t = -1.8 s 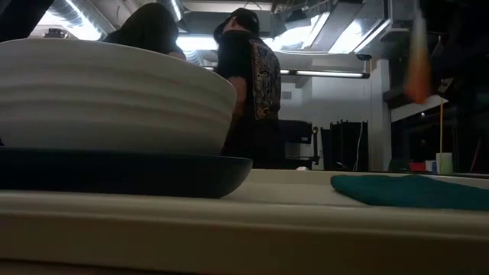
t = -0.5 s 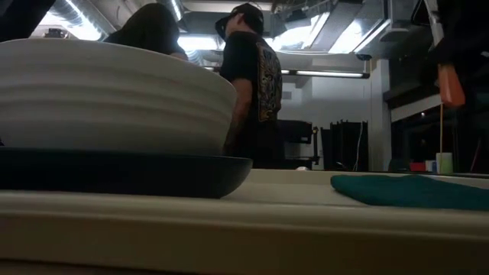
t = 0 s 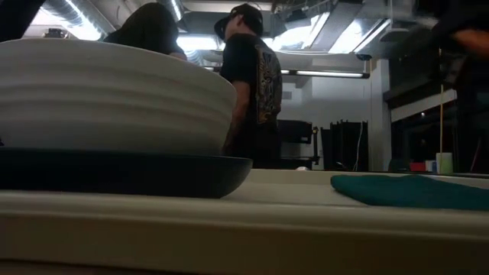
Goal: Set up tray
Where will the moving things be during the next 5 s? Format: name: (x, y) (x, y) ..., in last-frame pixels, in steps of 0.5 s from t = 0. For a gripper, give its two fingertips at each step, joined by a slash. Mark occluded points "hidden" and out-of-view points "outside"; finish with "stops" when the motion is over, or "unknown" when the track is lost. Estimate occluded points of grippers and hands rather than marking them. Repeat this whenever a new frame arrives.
knife with orange and white handle: (436, 25) (449, 30) (459, 63) (465, 122) (477, 153) (479, 154) (474, 154) (468, 155) (465, 159) (474, 170) (474, 154)
robot's right gripper: (444, 30)/(440, 39) (478, 34)/(477, 40) (440, 66)/(442, 72) outside outside outside outside outside outside outside outside

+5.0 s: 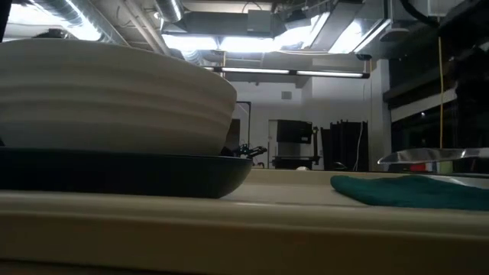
knife with orange and white handle: (474, 154) (477, 122) (480, 100) (480, 112) (481, 124) (480, 130) (467, 67) (443, 36) (424, 39) (410, 37) (396, 35)
robot's left gripper: outside outside outside outside outside outside outside outside (372, 16)/(374, 1) (366, 33)/(369, 20) (369, 18)/(372, 5)
robot's right gripper: outside outside outside outside outside outside (487, 45)/outside (429, 34)/(430, 39) (407, 52)/(408, 56) (401, 41)/(401, 46) (382, 48)/(383, 53)

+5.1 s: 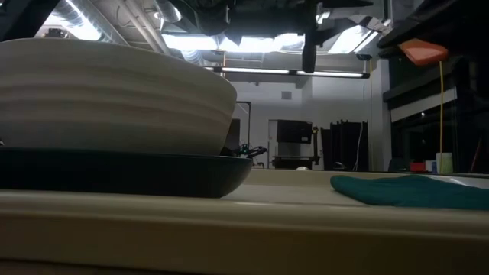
knife with orange and white handle: (393, 35) (391, 29) (390, 18) (389, 12) (389, 13) (389, 14) (368, 24) (384, 22) (428, 46) (448, 64) (472, 79)
robot's left gripper: (370, 16)/(373, 3) (376, 13)/(378, 1) (388, 9)/outside (389, 7)/outside (388, 7)/(389, 1) (389, 3)/(389, 2) (380, 20)/(381, 19) (389, 24)/(389, 24) (453, 25)/(453, 24) (463, 83)/(464, 82) outside
robot's right gripper: (379, 48)/(380, 53) (375, 44)/(376, 48) (373, 22)/(373, 26) (369, 28)/(370, 32) (360, 32)/(361, 36) (364, 28)/(365, 36) outside/(440, 15) outside outside outside/(469, 10) outside/(461, 9)

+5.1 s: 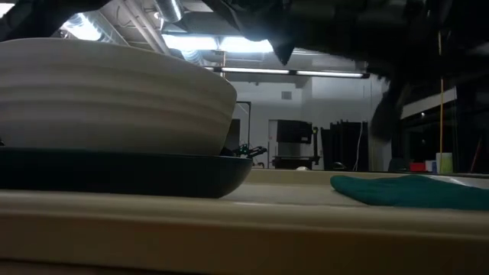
knife with orange and white handle: (478, 82) hidden hidden hidden hidden hidden hidden (478, 174) (476, 180) (474, 190) (471, 196)
robot's left gripper: outside outside outside outside outside outside outside outside outside (487, 196)/outside (447, 181)/(483, 156)
robot's right gripper: outside/(467, 10) outside/(463, 7) outside/(459, 5) stops

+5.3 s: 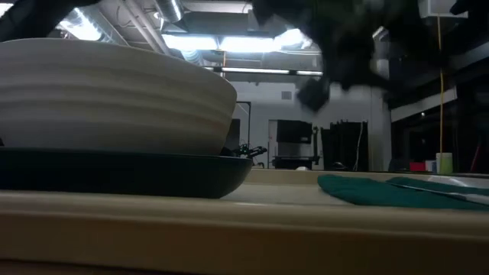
robot's left gripper: (423, 101)/(451, 75) outside outside outside (223, 12)/(229, 8) (218, 21)/(226, 17) stops
robot's right gripper: outside/(460, 10) (412, 24)/(415, 31) (313, 23)/(316, 33) (296, 87)/(302, 93) (305, 128)/(311, 132) (299, 154)/(306, 157) (300, 161)/(305, 165) (298, 163)/(303, 167) (299, 168)/(302, 172) (302, 170)/(302, 170) (303, 163)/(303, 163)

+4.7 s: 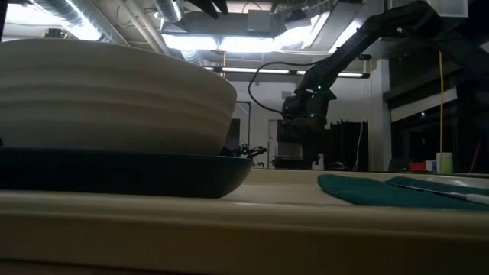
spoon with orange and white handle: hidden hidden (295, 149) (300, 132) (331, 66) (377, 99) (417, 151) (417, 163) (418, 176) (420, 186) (421, 191)
robot's left gripper: (218, 20)/(226, 16) (218, 20)/(226, 16) (218, 20)/(226, 17) (206, 26)/(213, 25) (191, 36)/(197, 36) (191, 36)/(196, 36) (192, 36)/(197, 36) (195, 35)/(199, 35) stops
robot's right gripper: (305, 170)/(305, 170) (296, 148)/(296, 148) (289, 128)/(289, 128) (289, 115)/(289, 115) (308, 49)/(308, 49) (335, 61)/(335, 61) (359, 123)/(359, 123) (365, 141)/(365, 141) (363, 151)/(363, 151) (365, 157)/(365, 157) (362, 169)/(362, 169)

